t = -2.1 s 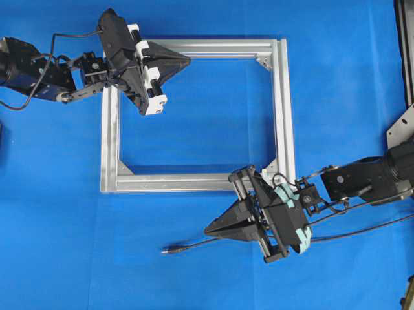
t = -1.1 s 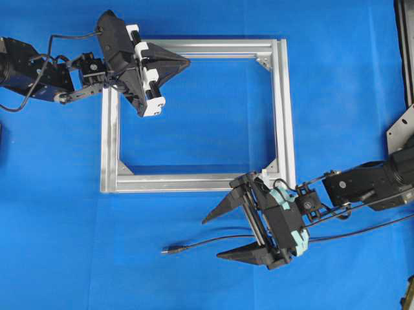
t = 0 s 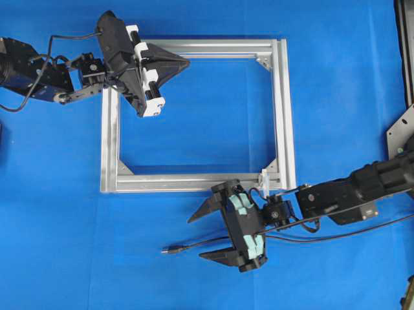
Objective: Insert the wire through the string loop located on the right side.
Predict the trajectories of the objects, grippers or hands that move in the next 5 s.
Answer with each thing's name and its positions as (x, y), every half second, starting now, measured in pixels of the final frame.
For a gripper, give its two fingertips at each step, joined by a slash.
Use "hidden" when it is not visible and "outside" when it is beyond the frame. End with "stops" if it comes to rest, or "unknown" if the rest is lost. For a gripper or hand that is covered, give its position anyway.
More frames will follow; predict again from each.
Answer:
black wire with plug: (287, 239) (287, 237) (287, 234) (287, 234) (287, 233) (287, 233) (287, 232) (287, 232) (291, 230) (314, 216) (339, 197)
robot's right gripper: (200, 256)/(190, 219) (197, 248)/(192, 227) (194, 239)/(193, 238) (195, 239)/(195, 237) (198, 238)/(198, 237) (198, 238)/(198, 237) (198, 238)/(198, 237) (198, 238)/(198, 237) (202, 237)/(201, 235) (249, 226)/(249, 224) (304, 203)/(304, 202)

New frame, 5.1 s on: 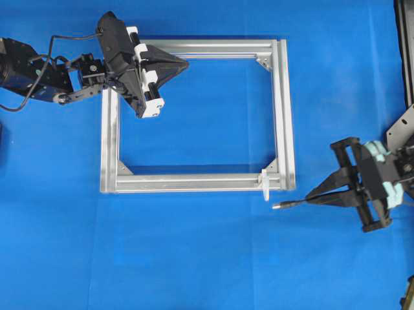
black wire with plug: (343, 194) (343, 182) (343, 174) (343, 174) (343, 174) (343, 174) (343, 174) (337, 178) (328, 183) (323, 187) (322, 187)
robot's left gripper: (184, 68)/(185, 71) (184, 68)/(185, 71) (184, 68)/(185, 71) (184, 68)/(185, 71) (184, 68)/(185, 71) (184, 68)/(185, 71) (185, 68)/(185, 71) (184, 68)/(185, 71) (184, 68)/(185, 71) (184, 68)/(185, 71) (189, 106)/(189, 109)
robot's right gripper: (311, 201)/(310, 200) (316, 189)/(316, 188) (312, 176)/(312, 175) (312, 176)/(312, 175) (312, 176)/(312, 175) (312, 176)/(312, 175) (312, 176)/(312, 175) (307, 176)/(307, 175) (280, 184)/(280, 183) (267, 186)/(267, 185) (267, 186)/(267, 185)

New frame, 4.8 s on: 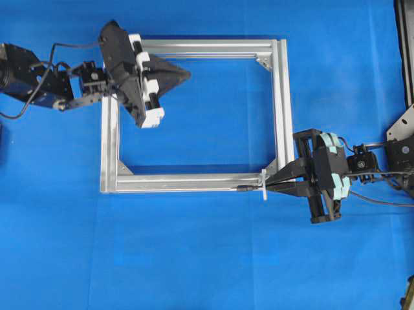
robot's left gripper: (186, 79)/(187, 81) (189, 159)/(189, 163) (182, 195)/(182, 199) (211, 191)/(211, 195) (251, 192)/(250, 196) (249, 191)/(249, 196) (252, 170)/(248, 213) (248, 171)/(245, 212) stops

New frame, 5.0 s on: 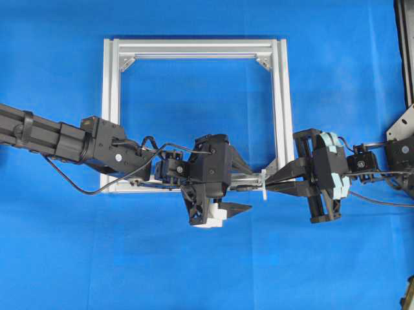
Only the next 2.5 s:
black wire with plug: (322, 187) (322, 187) (322, 187) (322, 189) (318, 189) (293, 195)
robot's left gripper: (248, 173)/(245, 213) (249, 189)/(249, 195) (249, 188)/(249, 195) (249, 189)/(249, 195) (246, 189)/(246, 195) (193, 181)/(192, 188)
robot's right gripper: (267, 186)/(267, 185) (268, 186)/(267, 185) (269, 186)/(269, 185) (277, 204)/(271, 162) stops

